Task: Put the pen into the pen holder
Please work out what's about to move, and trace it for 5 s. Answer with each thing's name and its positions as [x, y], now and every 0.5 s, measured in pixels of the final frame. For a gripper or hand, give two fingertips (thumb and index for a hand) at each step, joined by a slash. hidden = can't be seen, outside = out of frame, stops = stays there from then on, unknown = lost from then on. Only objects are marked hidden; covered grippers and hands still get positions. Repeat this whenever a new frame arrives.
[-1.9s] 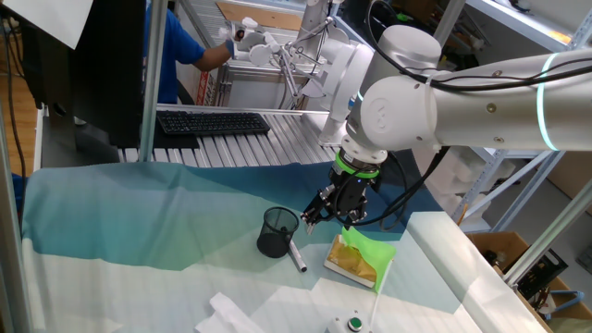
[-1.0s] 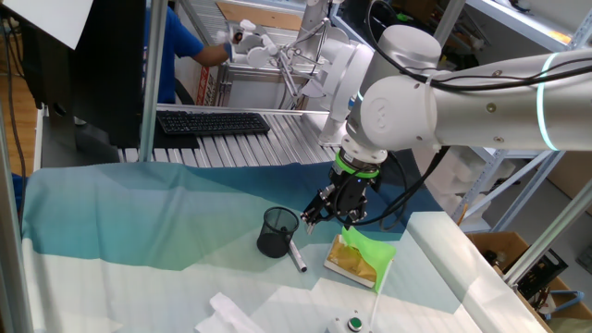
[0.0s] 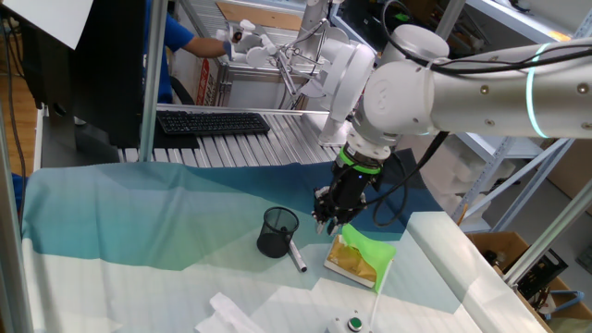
human hand on the right: [238, 34]/[244, 36] [237, 35]/[243, 37] [237, 36]/[243, 38] [236, 38]/[242, 40] [236, 39]/[242, 41] [237, 43]/[243, 45] [238, 49]/[244, 51] [238, 54]/[244, 56] [238, 56]/[245, 58] [240, 59]/[247, 61] [241, 61]/[248, 62]
gripper: [316, 232]/[328, 233] [322, 233]/[322, 233] [320, 234]/[320, 234] [318, 236]/[318, 236] [317, 239]/[317, 239] [317, 241]/[317, 241] [319, 249]/[319, 249] [318, 257]/[318, 257] [317, 260]/[317, 260] [322, 263]/[322, 263] [325, 270]/[325, 270]

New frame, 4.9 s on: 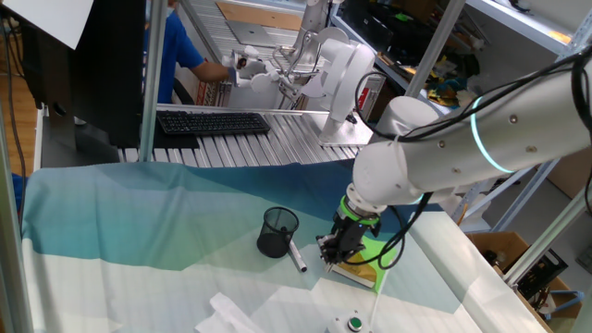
human hand on the right: [241, 61]/[248, 62] [240, 60]/[246, 61] [244, 43]/[251, 45] [248, 24]/[255, 25] [249, 10]/[257, 11] [253, 1]/[262, 3] stops

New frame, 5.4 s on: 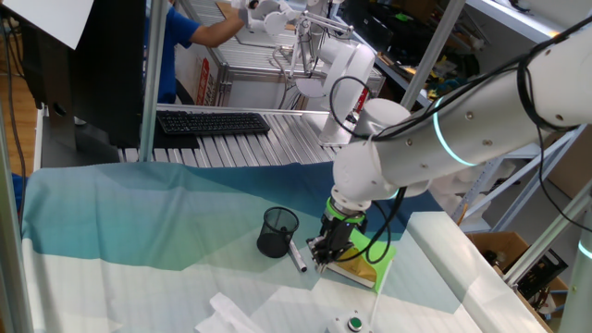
white marker pen with black cap: [294, 249] [294, 249] [294, 249] [294, 249] [294, 249] [294, 249] [295, 249] [297, 251] [303, 253] [312, 256] [319, 253]
gripper: [318, 271]/[318, 271] [309, 271]/[309, 271] [307, 271]/[307, 271] [306, 271]/[309, 271] [302, 271]/[309, 270] [301, 272]/[308, 271] [302, 273]/[307, 272] [304, 274]/[309, 274] [311, 277]/[315, 277] [323, 283]/[327, 283] [325, 278]/[330, 278]

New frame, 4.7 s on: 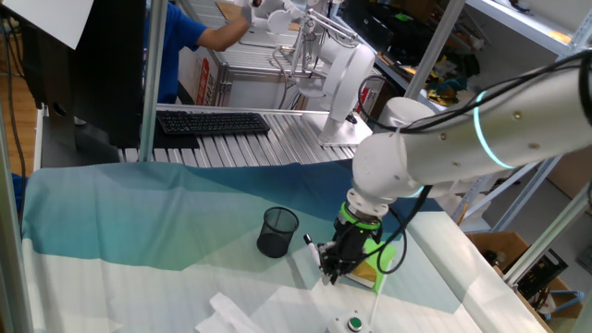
white marker pen with black cap: [317, 257] [321, 251] [321, 250] [321, 250] [323, 250] [320, 248] [318, 248] [317, 248] [316, 237] [313, 226] [310, 225]
human hand on the right: [256, 2]/[264, 5] [258, 0]/[265, 3] [254, 0]/[262, 2] [243, 6]/[250, 9] [229, 30]/[238, 31] [228, 43]/[236, 46] [230, 55]/[238, 57] [231, 56]/[238, 58] [229, 46]/[236, 48] [226, 38]/[233, 39] [223, 35]/[231, 37]
gripper: [326, 283]/[330, 283] [327, 275]/[332, 275] [327, 274]/[331, 274] [326, 274]/[331, 275] [327, 274]/[331, 274] [326, 274]/[330, 274] [327, 274]/[331, 274] [326, 274]/[330, 274] [325, 260]/[329, 260] [323, 250]/[328, 250] [320, 249]/[325, 249]

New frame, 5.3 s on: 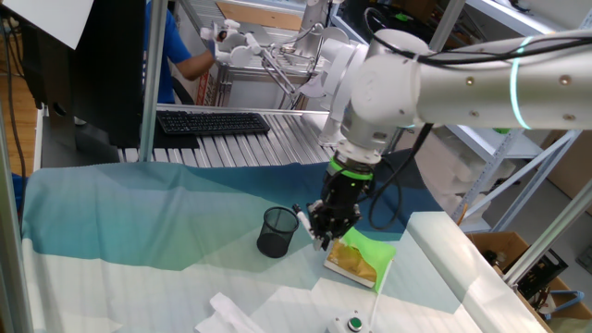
white marker pen with black cap: [308, 226] [303, 228] [298, 230] [296, 230] [293, 228] stops
gripper: [315, 251]/[319, 251] [309, 253]/[313, 253] [306, 251]/[310, 251] [302, 249]/[307, 249] [299, 246]/[304, 246] [300, 245]/[305, 246] [299, 242]/[304, 243] stops

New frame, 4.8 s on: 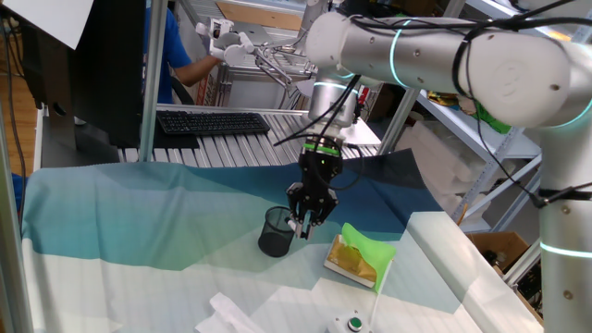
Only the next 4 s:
human hand on the right: [216, 31]/[224, 32] [216, 31]/[224, 32] [216, 31]/[224, 32] [216, 27]/[224, 29] [216, 21]/[223, 23] [217, 15]/[225, 17] [221, 11]/[228, 13] [227, 13]/[235, 15] [234, 17]/[241, 19]
gripper: [300, 240]/[304, 241] [299, 238]/[304, 239] [300, 241]/[305, 242] [299, 235]/[303, 237] [296, 225]/[305, 227] [297, 213]/[312, 216] [312, 209]/[314, 209] [330, 207]/[330, 207] [348, 213]/[348, 213]

